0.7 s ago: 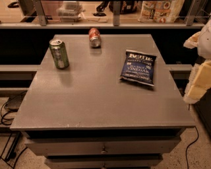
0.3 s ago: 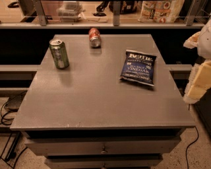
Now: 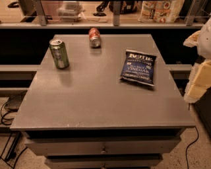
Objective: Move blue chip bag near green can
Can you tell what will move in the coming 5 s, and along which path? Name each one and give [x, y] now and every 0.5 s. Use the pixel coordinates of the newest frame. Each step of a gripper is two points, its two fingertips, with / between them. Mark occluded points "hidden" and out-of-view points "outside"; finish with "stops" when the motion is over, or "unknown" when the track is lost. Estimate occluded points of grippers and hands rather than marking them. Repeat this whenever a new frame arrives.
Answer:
robot gripper: [189, 100]/[184, 44] [171, 92]/[169, 41] [159, 87]/[160, 40] [149, 85]/[153, 40] [140, 83]/[148, 43] [134, 82]/[145, 48] [133, 84]/[144, 54] [133, 80]/[142, 59] [134, 76]/[139, 64] [135, 73]/[137, 67] [135, 73]/[137, 66]

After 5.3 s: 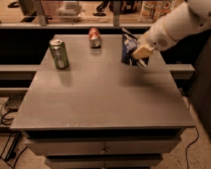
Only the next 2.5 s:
blue chip bag: [135, 49] [134, 48] [125, 47] [107, 49] [96, 52] [87, 56]
robot gripper: [133, 56]/[136, 49] [132, 55]/[135, 48] [124, 54]/[127, 47] [106, 57]/[109, 49] [94, 59]/[97, 52] [86, 62]/[88, 55]

